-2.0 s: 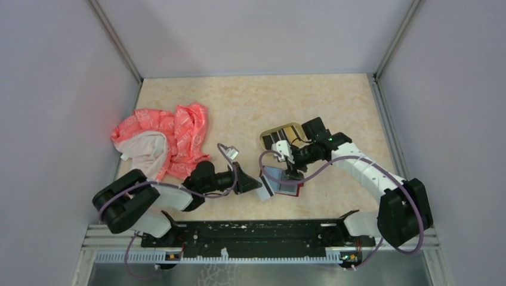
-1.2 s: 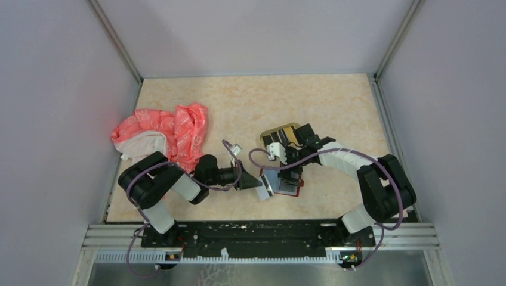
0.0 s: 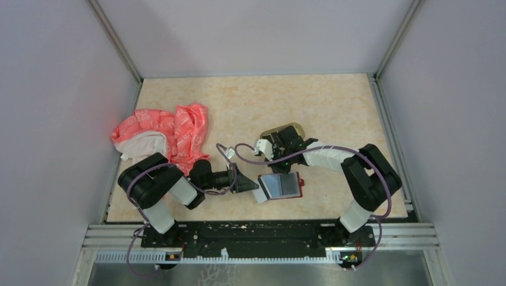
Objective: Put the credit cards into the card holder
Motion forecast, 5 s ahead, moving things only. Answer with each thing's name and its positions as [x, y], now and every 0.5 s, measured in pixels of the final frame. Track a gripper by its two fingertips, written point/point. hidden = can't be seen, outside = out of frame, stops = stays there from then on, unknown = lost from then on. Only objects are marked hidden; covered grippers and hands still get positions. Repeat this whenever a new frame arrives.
silver card with black stripe: [260, 191] [265, 194] [272, 190] [274, 188] [274, 188] [275, 188] [276, 188] [277, 189] [279, 190] stops
robot's left gripper: [258, 186]/[258, 186] [265, 196]/[265, 196] [272, 183]/[272, 183] [270, 185]/[270, 185] [271, 184]/[271, 184] [271, 185]/[271, 185] [272, 185]/[272, 185] [273, 186]/[273, 186] stops
robot's right gripper: [273, 171]/[273, 171] [274, 168]/[274, 167] [287, 173]/[288, 171] [289, 176]/[289, 174] stops

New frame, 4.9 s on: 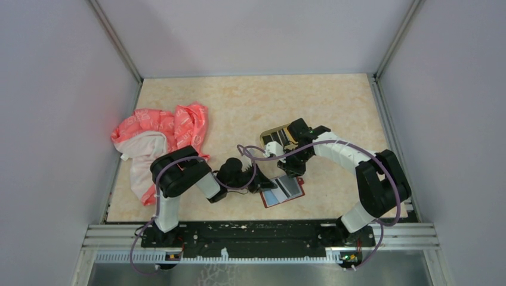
silver card with black stripe: [281, 190] [282, 189] hidden hidden hidden hidden hidden hidden hidden [291, 184] [291, 184]
robot's left gripper: [277, 187]/[277, 187] [277, 186]/[277, 186] [279, 185]/[279, 185] [279, 185]/[279, 185] [279, 185]/[279, 185] [279, 185]/[279, 185] [279, 186]/[279, 185] [277, 185]/[278, 184] [270, 183]/[271, 183] [249, 151]/[260, 161] [235, 152]/[250, 158]
robot's right gripper: [289, 178]/[289, 175] [288, 178]/[288, 176] [287, 179]/[287, 177] [276, 191]/[275, 189] [267, 197]/[267, 196] [270, 192]/[270, 191] [274, 191]/[274, 190] [281, 188]/[281, 187] [281, 180]/[281, 179] [280, 146]/[284, 126] [278, 130]/[288, 121]

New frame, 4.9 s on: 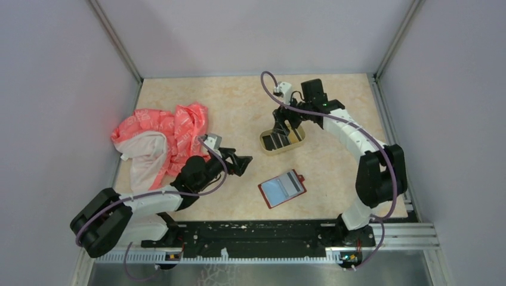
robot's left gripper: [236, 150]/[251, 156] [232, 157]/[246, 163] [232, 155]/[246, 161] [233, 156]/[246, 161] [233, 156]/[246, 161] [233, 156]/[246, 162] [261, 141]/[267, 141] [270, 137]/[281, 132] [267, 136]/[279, 128] [268, 138]/[281, 128] [271, 137]/[285, 127]
robot's right gripper: [273, 130]/[282, 119] [285, 136]/[294, 130] [285, 136]/[296, 131] [286, 136]/[295, 132] [289, 135]/[293, 133] [287, 134]/[294, 132] [286, 126]/[292, 121] [292, 125]/[298, 121] stops

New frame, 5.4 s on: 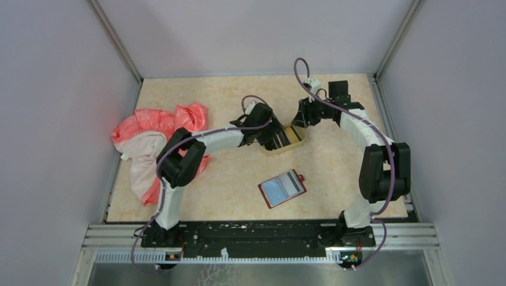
robot's left gripper: [272, 138]/[284, 129] [276, 139]/[285, 132] [273, 138]/[284, 128] [273, 138]/[285, 129] [264, 136]/[277, 136] [248, 131]/[262, 140] [253, 132]/[265, 144] stops
robot's right gripper: [292, 123]/[298, 119] [292, 123]/[298, 119] [291, 123]/[297, 120] [291, 123]/[297, 120] [291, 133]/[301, 128] [284, 136]/[296, 128] [286, 136]/[296, 131] [286, 135]/[290, 133] [286, 135]/[294, 130] [288, 134]/[294, 130] [291, 132]/[295, 129]

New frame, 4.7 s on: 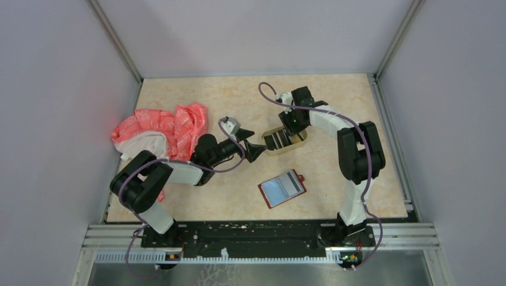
robot's right gripper: [289, 134]/[295, 130] [292, 128]/[297, 125] [289, 130]/[296, 125] [289, 136]/[296, 131] [293, 133]/[297, 130] [297, 127]/[301, 124] [304, 126]/[306, 125] [304, 128]/[305, 128] [300, 131]/[302, 130] stops

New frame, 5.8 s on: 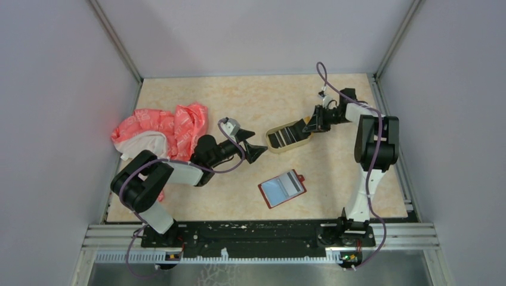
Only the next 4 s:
gold credit card: [309, 124] [310, 125] [310, 126] [311, 126] [311, 123] [312, 121] [292, 127] [269, 137] [260, 143]
robot's left gripper: [255, 134]/[267, 147] [255, 134]/[267, 147] [255, 134]/[267, 147] [255, 134]/[267, 147] [255, 134]/[267, 147] [254, 133]/[265, 146] [250, 145]/[257, 149] [251, 145]/[256, 145] [253, 142]/[253, 142]
robot's right gripper: [303, 131]/[304, 132] [306, 130]/[307, 131] [308, 129]/[309, 130] [309, 129]/[309, 129] [313, 124]/[314, 124] [318, 120]/[318, 120] [301, 125]/[301, 125] [273, 135]/[273, 135] [263, 142]/[263, 142]

